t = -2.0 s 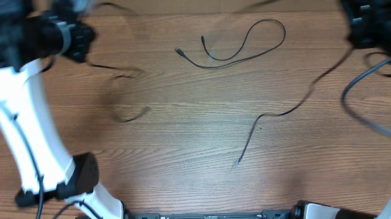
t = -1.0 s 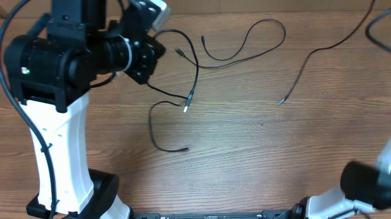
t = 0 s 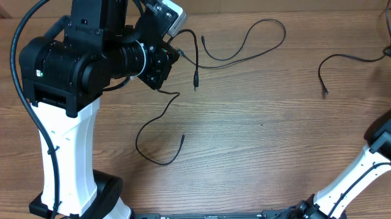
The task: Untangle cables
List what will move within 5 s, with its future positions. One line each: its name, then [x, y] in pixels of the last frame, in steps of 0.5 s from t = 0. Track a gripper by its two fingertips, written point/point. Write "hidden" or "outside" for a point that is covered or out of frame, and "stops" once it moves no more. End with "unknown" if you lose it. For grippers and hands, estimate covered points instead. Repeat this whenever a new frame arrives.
black cable with silver tip: [364, 58] [365, 58] [365, 58] [365, 58] [366, 58] [369, 60] [377, 68] [381, 77] [371, 75] stops
robot's right gripper: outside [363, 36]/[369, 64] [328, 49]/[325, 70] [325, 60]/[317, 85] [334, 62]/[322, 74] [325, 82]/[325, 83] [369, 80]/[369, 80] outside [374, 9]/outside [266, 29]/[291, 26] [247, 32]/[262, 48]

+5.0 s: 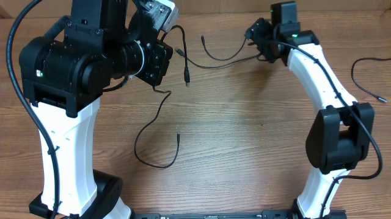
black USB cable: [242, 47] [242, 47] [242, 47] [242, 47] [242, 47] [242, 47] [242, 47] [243, 44] [272, 37] [337, 67] [385, 105]
robot's right gripper: [247, 32]/[262, 48] [228, 46]/[242, 69] [234, 52]/[240, 75] [223, 54]/[230, 75] [225, 43]/[235, 63] [226, 45]/[237, 61] [232, 60]/[232, 60] [234, 54]/[234, 54] outside outside outside

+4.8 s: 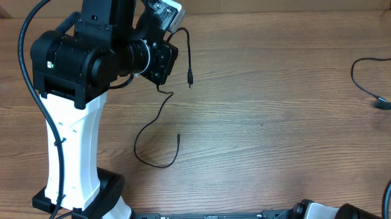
black cable with slim silver plug: [165, 103] [165, 103] [165, 103] [165, 103] [165, 103] [165, 103] [169, 104] [172, 105] [174, 96] [188, 67] [202, 49]
black USB cable: [385, 105] hidden [364, 122] [389, 114] hidden [384, 85] [384, 89] [383, 93] [382, 92] [381, 92] hidden
robot's left gripper: [175, 55]/[175, 55] [175, 55]/[175, 55] [176, 58]/[176, 58] [177, 58]/[177, 58] [177, 58]/[177, 58] [177, 58]/[177, 58] [183, 60]/[183, 60] [189, 64]/[189, 64] [182, 59]/[183, 59] outside outside
robot's right gripper: outside outside outside outside outside outside outside outside outside outside/[310, 3] [237, 18]/[248, 3]

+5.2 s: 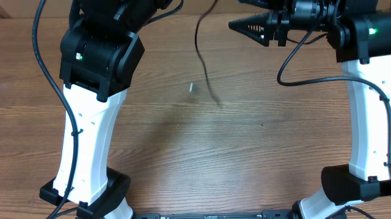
black cable with slim silver plug: [202, 52] [206, 71] [214, 68] [260, 62] [363, 43] [374, 106] hidden [373, 111] [366, 103] stops
robot's left gripper: outside outside outside outside [168, 22]/[208, 54] [181, 22]/[222, 54] [178, 23]/[220, 54] [178, 24]/[219, 55] [180, 27]/[221, 59] outside/[225, 21] outside
robot's right gripper: [232, 24]/outside [210, 42]/[208, 21] [213, 26]/[213, 26] outside outside outside outside outside outside outside [271, 15]/outside

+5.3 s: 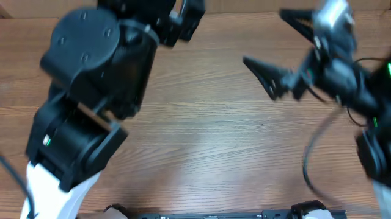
robot's left gripper: outside [74, 31]/[140, 50] [72, 32]/[137, 47] [57, 35]/[124, 45] [55, 36]/[122, 45] [56, 37]/[123, 47] [62, 44]/[125, 55] [61, 44]/[125, 55] [63, 47]/[125, 59] [64, 48]/[126, 60] [83, 20]/[149, 38]
robot's right gripper: [247, 59]/[280, 16] [310, 191]/[373, 147] outside outside outside outside [315, 215]/[377, 200] [284, 127]/[324, 114] [283, 121]/[316, 120] stops

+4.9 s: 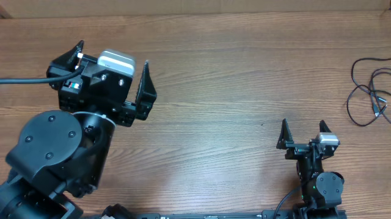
robot's left gripper: [86, 42]/[145, 61] outside outside/[24, 104] [37, 100]/[115, 116] [103, 113]/[144, 124] [114, 121]/[148, 130] [107, 125]/[141, 131] [93, 131]/[126, 126] [89, 134]/[120, 125] stops

